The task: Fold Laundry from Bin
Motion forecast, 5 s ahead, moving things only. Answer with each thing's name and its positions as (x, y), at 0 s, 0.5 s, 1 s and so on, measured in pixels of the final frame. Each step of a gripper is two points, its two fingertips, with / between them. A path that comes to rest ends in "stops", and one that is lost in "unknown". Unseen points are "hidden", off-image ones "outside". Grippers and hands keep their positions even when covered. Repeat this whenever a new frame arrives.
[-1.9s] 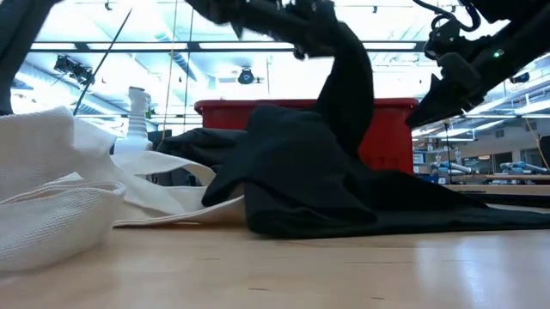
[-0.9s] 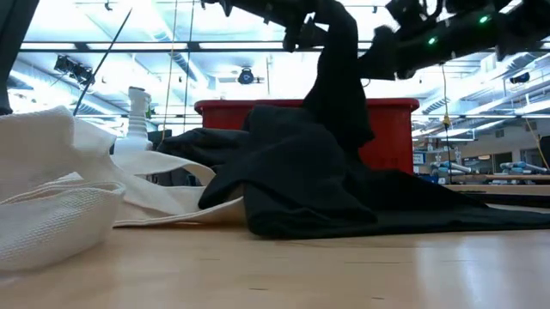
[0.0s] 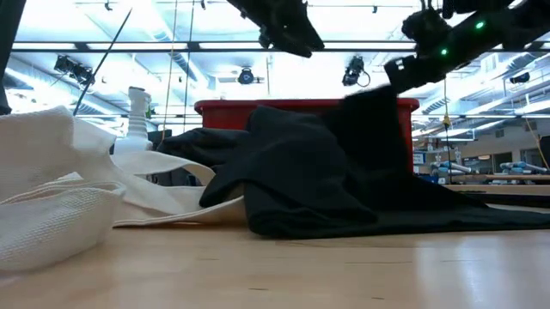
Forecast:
black garment: (345, 177) (338, 183) (337, 184) (335, 182) (317, 163) (325, 137) (309, 121) (307, 127) (306, 130) (300, 127) (306, 126)
robot's left gripper: (311, 55)/(323, 47) (267, 101)/(273, 79) (222, 152)/(244, 133) (246, 154)/(257, 144) (210, 43)/(210, 42) outside outside outside outside outside outside
robot's right gripper: (397, 85)/(398, 84) (396, 127)/(407, 123) (403, 148)/(411, 148) (409, 134)/(414, 137) (419, 115)/(419, 123) (335, 75)/(334, 86) (211, 70)/(222, 77) (233, 95)/(242, 93) (312, 90)/(319, 79) (320, 107)/(324, 99) (341, 64)/(346, 54)

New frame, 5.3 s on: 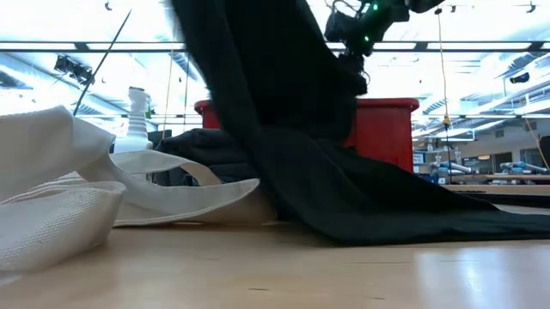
black garment: (309, 125) (309, 144) (306, 144) (321, 130) (352, 127) (378, 141) (391, 151) (374, 173) (375, 181) (381, 183) (384, 178)
robot's left gripper: outside outside outside outside outside outside (527, 38)/(547, 26) (433, 29)/(454, 1) (347, 159)/(311, 181) (334, 204)/(309, 233) (339, 190)/(337, 191)
robot's right gripper: (342, 74)/(345, 65) (391, 85)/(394, 76) (356, 70)/(353, 78) (417, 80)/(404, 93) (499, 113)/(484, 124) (510, 85)/(489, 102) outside outside/(546, 116) (483, 86)/(473, 102) (472, 74)/(464, 93) (470, 53)/(459, 73)

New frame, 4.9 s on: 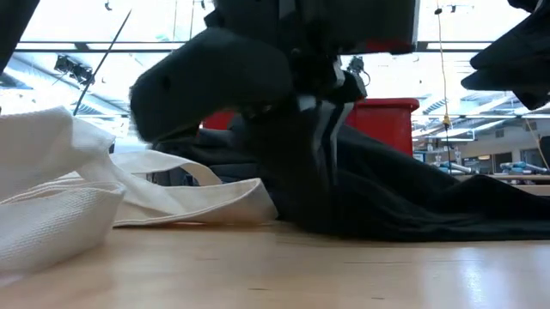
black garment: (387, 185) (371, 147) (355, 109) (381, 103) (416, 105) (451, 106) (452, 106) (452, 106) (448, 106) (443, 106) (380, 78)
folded dark grey trousers: (245, 163) (245, 163) (245, 163) (245, 163) (245, 163) (245, 163) (236, 160) (179, 162) (157, 161) (136, 160) (136, 160)
folded blue jeans: (236, 197) (236, 197) (236, 197) (236, 197) (236, 197) (236, 197) (229, 197) (172, 197) (150, 197) (129, 198) (129, 198)
robot's left gripper: (329, 214)/(327, 218) outside outside outside outside (307, 67)/(307, 71) (269, 170)/(274, 174) (213, 182)/(217, 187) (169, 157)/(170, 161) (253, 34)/(253, 22) (262, 40)/(262, 23)
robot's right gripper: (471, 67)/(462, 85) outside outside (346, 54)/(356, 51) (374, 25)/(384, 20) outside outside outside outside outside outside

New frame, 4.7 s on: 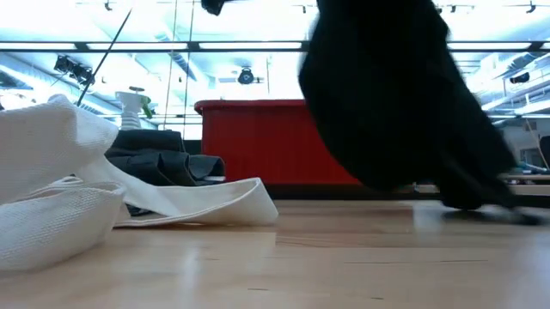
black garment: (401, 98) (366, 65) (375, 58) (351, 71) (320, 81) (313, 86) (295, 125) (298, 139) stops
robot's left gripper: outside (266, 90)/(271, 80) (318, 78)/(332, 69) outside outside outside outside outside outside outside outside
robot's right gripper: outside outside outside outside (439, 62)/(432, 72) (454, 82)/(462, 79) (377, 20)/(386, 18) outside (217, 47)/(238, 53) (222, 107)/(249, 102) (258, 98)/(259, 98)

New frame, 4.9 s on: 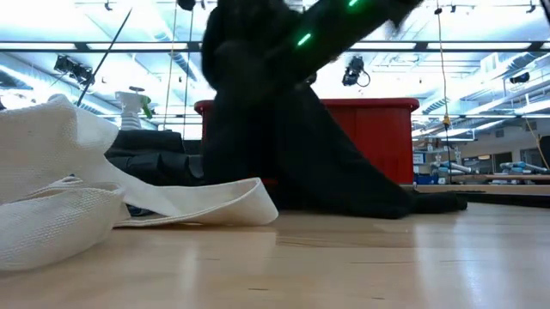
black garment: (290, 139) (314, 130) (338, 122) (357, 129) (358, 149) (360, 162) (363, 169) stops
robot's left gripper: outside outside outside (260, 6)/(259, 3) (281, 45)/(279, 41) (279, 93)/(278, 96) (280, 100)/(282, 102) (282, 88)/(285, 92) (279, 69)/(290, 78) (235, 21)/(229, 23) (259, 97)/(250, 107)
robot's right gripper: (236, 106)/(237, 106) outside outside outside (426, 76)/(426, 77) (378, 73)/(379, 74) (398, 99)/(399, 100) (404, 93)/(404, 94) (410, 96)/(409, 100) (413, 77)/(417, 87) (383, 59)/(385, 71)

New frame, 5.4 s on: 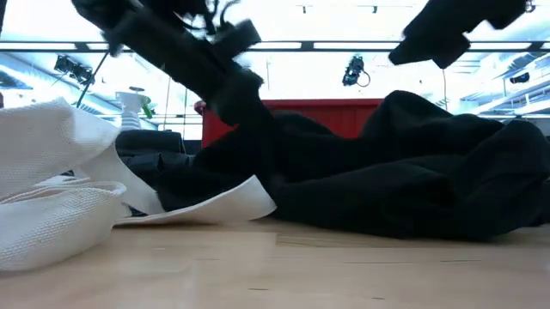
black garment: (370, 179) (374, 184) (370, 184) (370, 184) (368, 183) (353, 173) (328, 152) (316, 143) (310, 145) (300, 148) (290, 151)
robot's left gripper: (266, 118)/(278, 126) (283, 99)/(285, 103) (288, 135)/(288, 139) (258, 166)/(252, 177) (253, 160)/(249, 170) (257, 88)/(257, 88) (241, 7)/(241, 7) outside outside outside (211, 44)/(211, 44)
robot's right gripper: (404, 43)/(390, 64) (404, 164)/(403, 162) (392, 129)/(400, 127) (383, 119)/(390, 117) (385, 104)/(391, 103) (376, 90)/(379, 88) (364, 77)/(361, 68) (347, 81)/(353, 74) (345, 85)/(346, 91) (339, 86)/(346, 86) (365, 96)/(374, 95)

